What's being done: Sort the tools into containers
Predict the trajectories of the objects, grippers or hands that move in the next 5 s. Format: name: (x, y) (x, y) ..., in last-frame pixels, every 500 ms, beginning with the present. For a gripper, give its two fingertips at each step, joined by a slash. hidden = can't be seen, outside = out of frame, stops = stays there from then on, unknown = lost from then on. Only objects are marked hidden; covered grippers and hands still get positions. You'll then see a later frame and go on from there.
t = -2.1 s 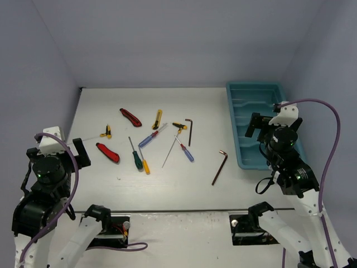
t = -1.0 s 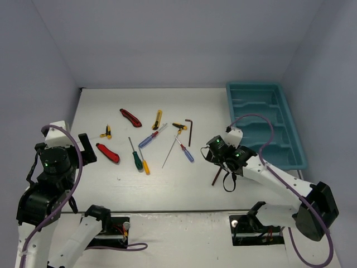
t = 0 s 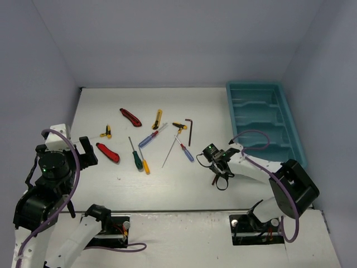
large brown hex key: (221, 166) (214, 162) (224, 120) (250, 97) (255, 93) (254, 96) (250, 100) stops
small brown hex key: (190, 131) (190, 131) (190, 131) (190, 131) (190, 131) (190, 131) (190, 131) (190, 131) (190, 131) (192, 127) (219, 108)
robot's left gripper: (68, 149)/(92, 145) (68, 149)/(91, 145) (67, 149)/(91, 145) (68, 148)/(92, 144) (71, 148)/(95, 144) (71, 148)/(94, 144) (70, 149)/(93, 145) (72, 148)/(96, 145) (75, 149)/(98, 146) stops
robot's right gripper: (218, 170)/(222, 173) (212, 166)/(213, 166) (224, 110)/(225, 110) (250, 96)/(251, 97) (253, 90)/(253, 91) (250, 83)/(251, 94) (231, 76)/(237, 83) (191, 123)/(201, 124) (187, 137)/(195, 137) (195, 131)/(195, 131) (218, 102)/(218, 102)

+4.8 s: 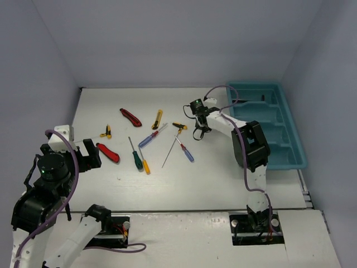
small brown hex key: (202, 124) (239, 89) (248, 96) (246, 101) hidden (246, 102) (246, 102) (246, 102) (246, 102) (246, 102) hidden
robot's left gripper: (75, 149)/(98, 146) (79, 146)/(101, 144) (81, 144)/(103, 142) (81, 144)/(104, 142) (79, 142)/(102, 140) (79, 141)/(102, 140) (80, 142)/(103, 141) (80, 142)/(103, 141) (83, 142)/(105, 140) (85, 142)/(107, 140) (103, 136)/(122, 139)
robot's right gripper: (204, 128)/(204, 128) (238, 87)/(238, 88) (251, 95)/(251, 95) (251, 83)/(252, 93) (227, 82)/(238, 88) (189, 143)/(201, 138) (189, 153)/(190, 153) (215, 118)/(217, 119) (256, 116)/(257, 117) (255, 108)/(257, 116) (232, 98)/(240, 105)

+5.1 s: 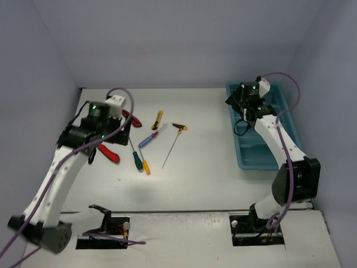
large blue screwdriver: (152, 136) (152, 136) (154, 135) (171, 117) (195, 115) (196, 117) (198, 118) (200, 119) (255, 108) (257, 109) (253, 116)
robot's left gripper: (111, 131)/(128, 136) (141, 131)/(151, 137) (151, 139)/(152, 140) (171, 122)/(173, 122) (195, 119)/(196, 120) (196, 122)/(198, 123) (198, 123)/(199, 124) (197, 124)/(200, 125) (153, 126)/(168, 129) (126, 150)/(143, 151) (128, 157)/(140, 155)
robot's right gripper: (230, 100)/(238, 107) (233, 123)/(243, 128) (232, 128)/(242, 132) (219, 119)/(229, 123) (195, 111)/(205, 112) (198, 108)/(206, 109) (195, 111)/(202, 112) (198, 112)/(199, 112) (261, 102)/(262, 103) (264, 105)/(265, 107) (265, 96)/(270, 105)

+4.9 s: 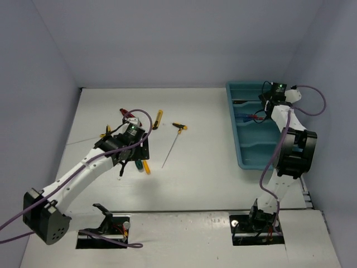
green screwdriver: (136, 155) (136, 154) (136, 154) (149, 128) (166, 115) (172, 113) (172, 112) (173, 112) (245, 99) (258, 107) (252, 115)
robot's left gripper: (128, 156)/(143, 154) (128, 160)/(138, 158) (135, 160)/(139, 159) (144, 136)/(148, 136) (164, 127)/(167, 128) (165, 122)/(168, 123) (167, 122)/(170, 123) (169, 122)/(172, 123) (142, 134)/(160, 133) (132, 162)/(149, 159) (140, 169)/(149, 168)
robot's right gripper: (263, 100)/(268, 109) (261, 91)/(269, 99) (247, 108)/(256, 114) (216, 112)/(227, 113) (174, 119)/(186, 117) (166, 118)/(178, 116) (167, 112)/(176, 112) (167, 114)/(170, 114) (246, 96)/(248, 98) (258, 106)/(260, 109) (264, 93)/(270, 102)

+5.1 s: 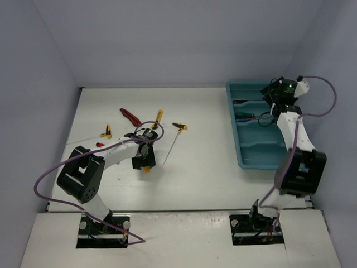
orange screwdriver: (144, 161) (151, 132) (164, 120) (169, 118) (172, 117) (233, 102) (263, 103) (263, 111) (261, 117) stops
robot's left gripper: (142, 169)/(149, 167) (148, 151)/(150, 151) (164, 130)/(165, 130) (170, 130)/(171, 130) (171, 129)/(172, 129) (155, 126)/(169, 129) (134, 142)/(151, 144) (130, 145)/(147, 147) (128, 143)/(145, 145) (119, 147)/(137, 149) (116, 151)/(134, 153)
robot's right gripper: (265, 91)/(272, 101) (229, 97)/(240, 104) (172, 122)/(185, 122) (163, 121)/(174, 120) (164, 119)/(167, 119) (215, 97)/(216, 97) (266, 102)/(266, 103) (259, 98)/(265, 107) (197, 100)/(206, 102) (182, 127)/(190, 128) (180, 128)/(187, 130)

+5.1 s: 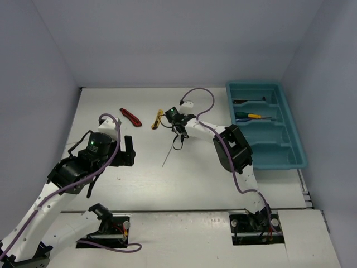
yellow-black T-handle hex key: (175, 141) (194, 138) (244, 123) (253, 132) (256, 141) stops
thin yellow-black T-handle hex key: (96, 136) (96, 136) (96, 136) (96, 136) (96, 136) (96, 136) (96, 136) (96, 136) (93, 137) (104, 131) (107, 130)
robot's left gripper: (116, 151)/(134, 153) (116, 152)/(134, 154) (121, 147)/(139, 149) (121, 147)/(139, 149) (120, 146)/(139, 148) (98, 123)/(116, 120) (100, 128)/(112, 130) (101, 132)/(111, 135) (104, 135)/(110, 137) (118, 130)/(122, 131) (114, 122)/(121, 124)
robot's right gripper: (181, 129)/(186, 130) (189, 125)/(190, 126) (270, 111)/(270, 112) (271, 130)/(271, 131) (265, 131)/(266, 136) (261, 106)/(266, 114) (230, 132)/(236, 136) (225, 134)/(232, 138) (225, 135)/(232, 138) (225, 136)/(232, 140) (226, 138)/(232, 142)

